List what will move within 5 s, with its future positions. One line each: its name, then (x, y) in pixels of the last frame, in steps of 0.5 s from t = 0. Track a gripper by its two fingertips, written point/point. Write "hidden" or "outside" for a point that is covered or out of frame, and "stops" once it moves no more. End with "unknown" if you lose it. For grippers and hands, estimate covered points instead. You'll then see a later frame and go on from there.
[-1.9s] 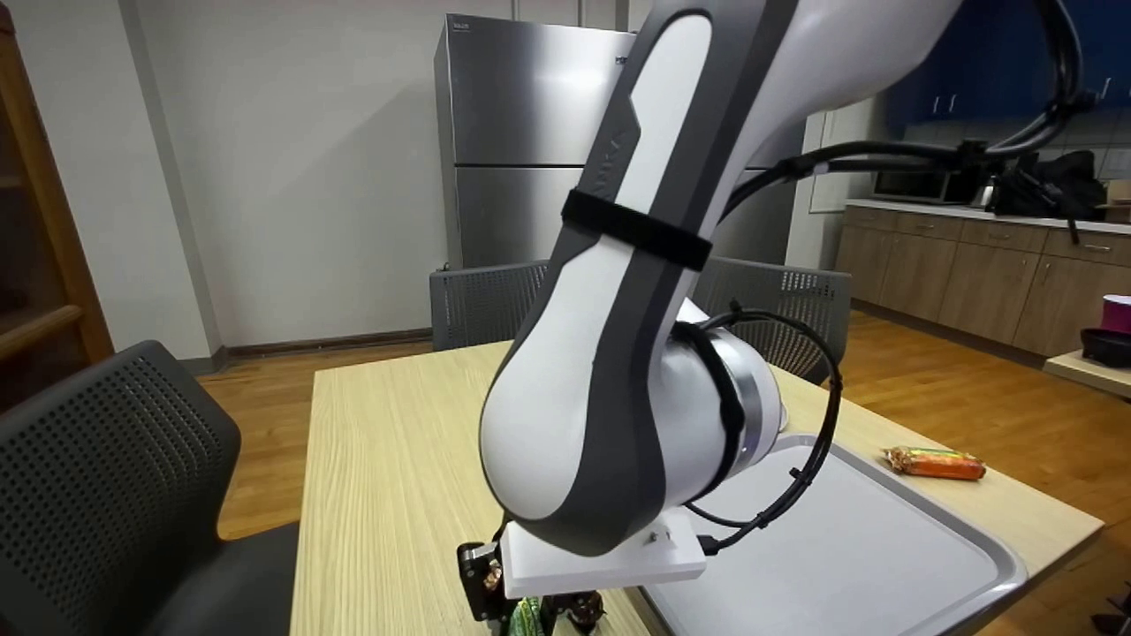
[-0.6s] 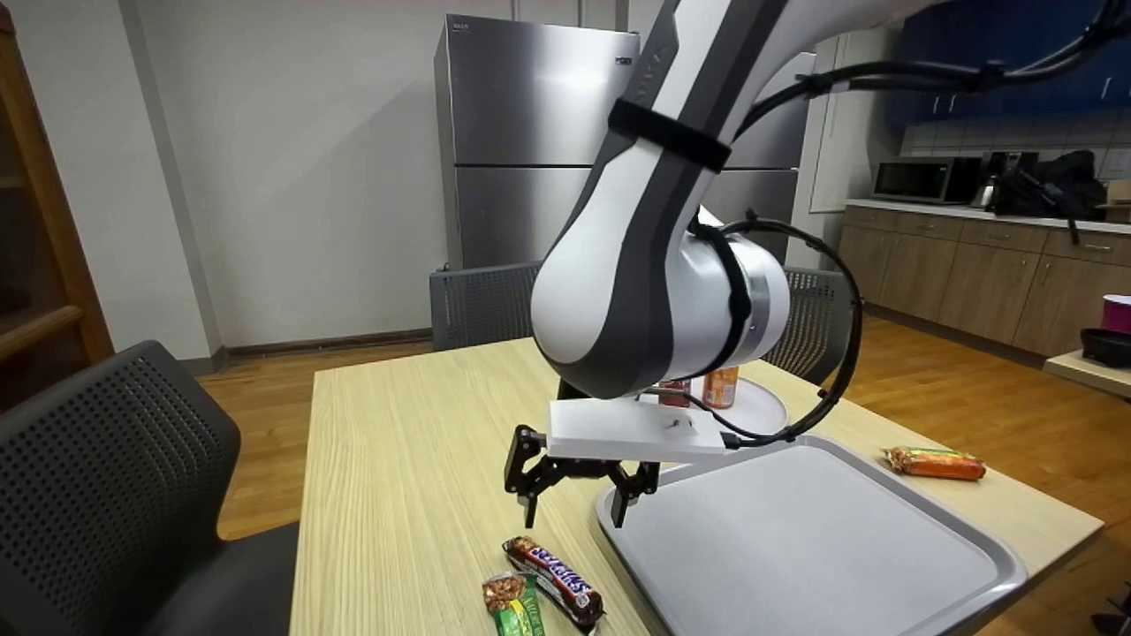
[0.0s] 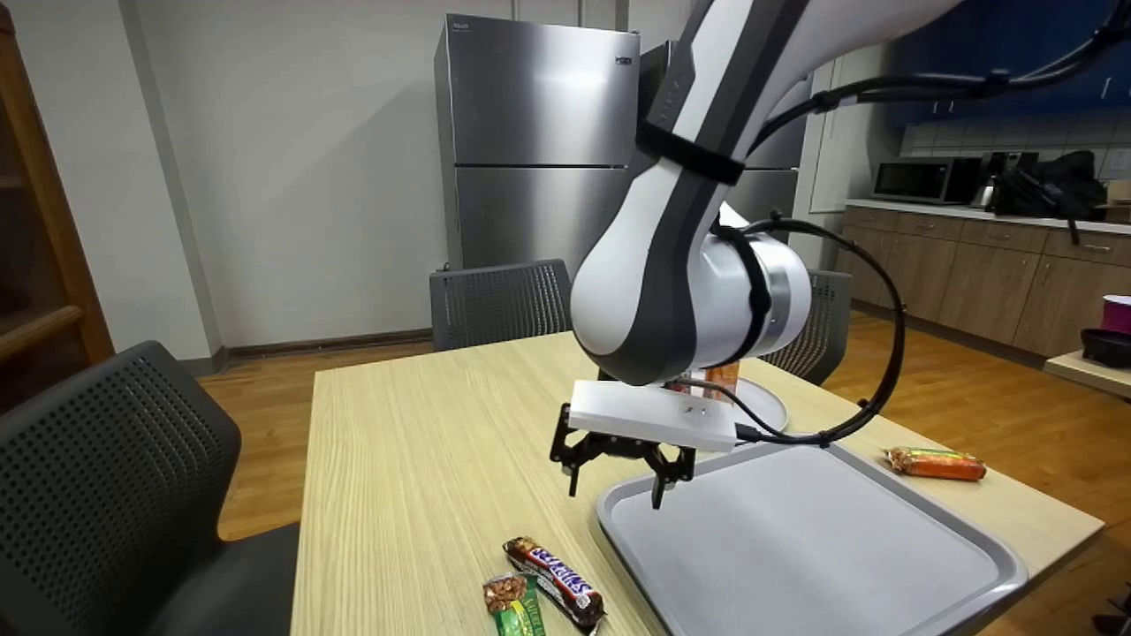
gripper: (651, 500)/(575, 492) (696, 450)/(629, 436) (705, 410)/(641, 400) (708, 394)/(650, 388) (704, 387)/(651, 384) (690, 383)/(639, 382) (690, 378)/(640, 376) (695, 370)/(646, 367) stops

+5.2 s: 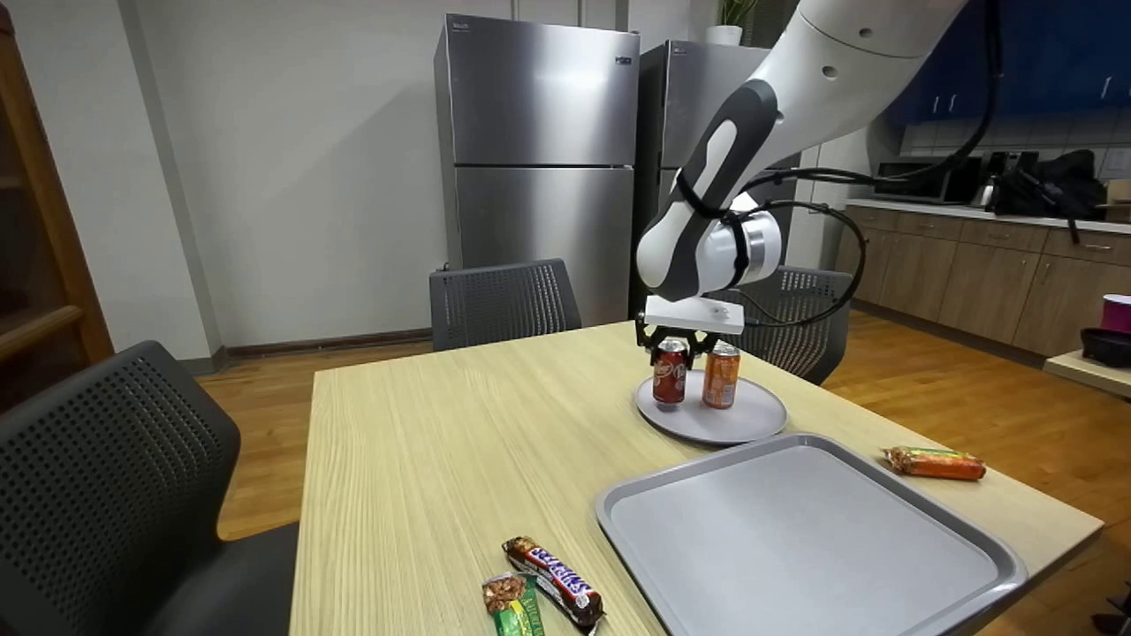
red Dr Pepper can: (670, 371) (678, 377) (686, 383) (682, 419) (688, 455) (695, 472) (699, 484) stops
gripper: (687, 367)/(654, 365) (694, 367)/(659, 364) (707, 375)/(668, 372) (704, 409)/(660, 406) (711, 445)/(665, 445) (719, 458)/(671, 459) (724, 471)/(676, 472) (721, 476)/(673, 476) (729, 473)/(661, 471) (729, 445)/(659, 439) (743, 412)/(676, 405)

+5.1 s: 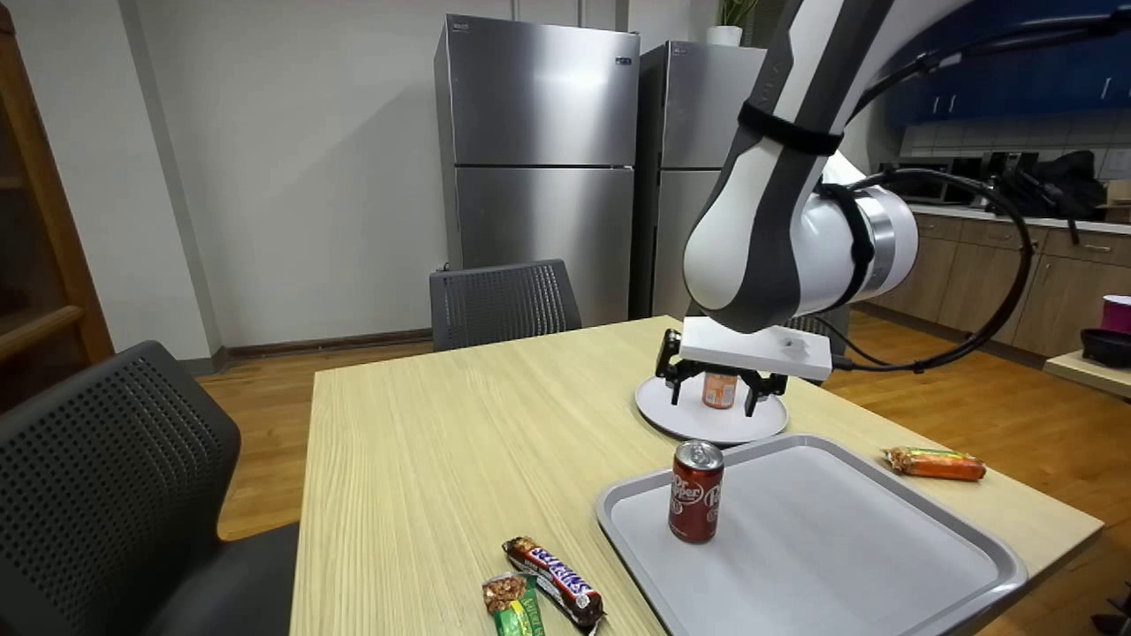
gripper: (744, 409)/(676, 402) (743, 402)/(677, 393) (742, 404)/(676, 395) (750, 386)/(686, 378) (751, 369)/(690, 364) (733, 360)/(677, 358) (742, 345)/(688, 342) (746, 344)/(694, 341) stops

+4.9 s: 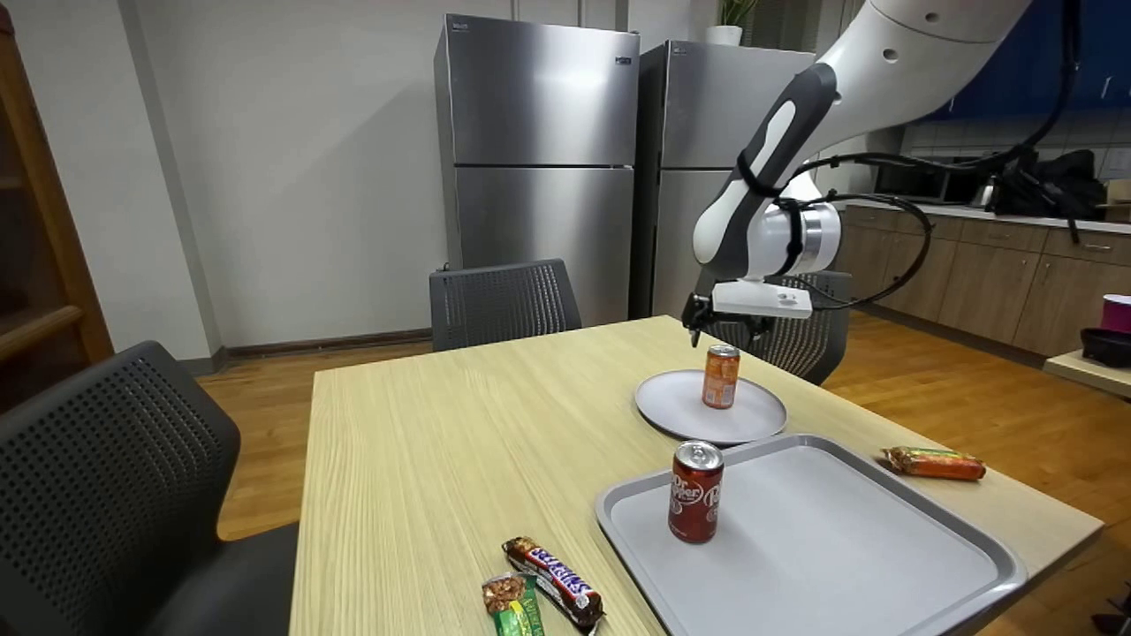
orange soda can: (721, 376) (721, 376) (720, 376) (719, 376) (720, 371) (724, 352) (738, 340) (759, 342) (784, 353) (807, 373) (830, 402)
gripper: (743, 347)/(696, 346) (744, 355)/(697, 355) (744, 360)/(697, 360) (735, 365)/(703, 365) (735, 363)/(704, 363) (740, 342)/(708, 341) (754, 328)/(721, 327) (776, 325)/(740, 323) (803, 334)/(765, 331) (828, 357)/(785, 354) (850, 385)/(805, 383)

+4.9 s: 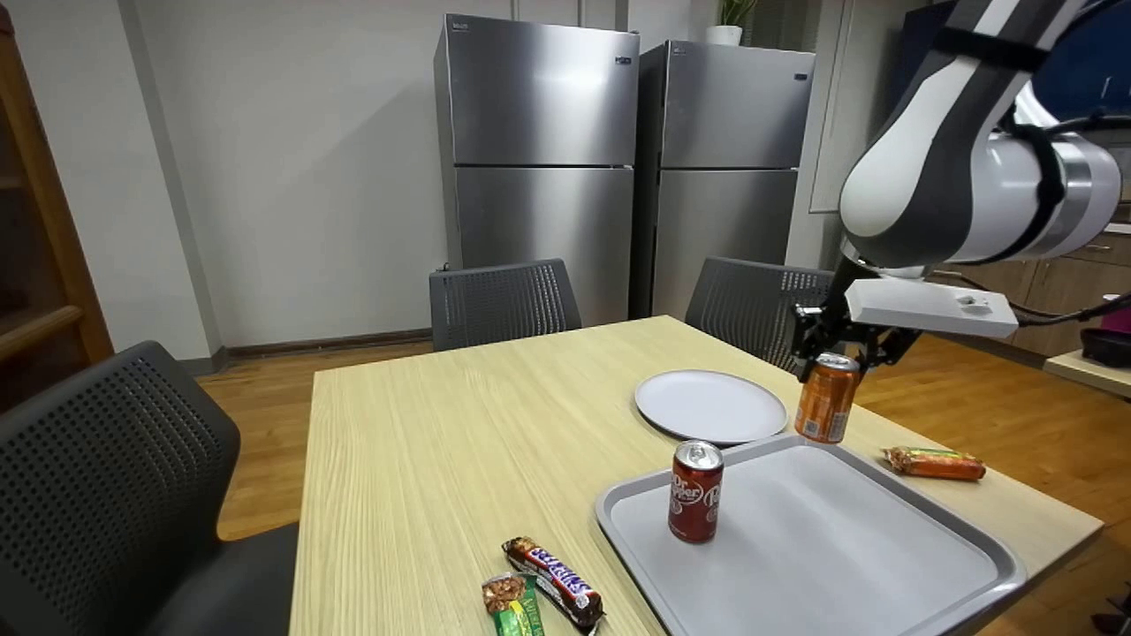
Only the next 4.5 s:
orange soda can: (827, 397) (844, 427) (836, 454) (830, 466) (823, 477) (818, 475) (811, 477) (811, 483) stops
gripper: (847, 381)/(802, 379) (865, 408)/(819, 408) (855, 433)/(807, 435) (857, 447)/(809, 449) (846, 455)/(797, 454) (839, 454)/(792, 453) (830, 454)/(784, 454) (830, 459)/(785, 459) (838, 454)/(777, 455) (827, 418)/(762, 417)

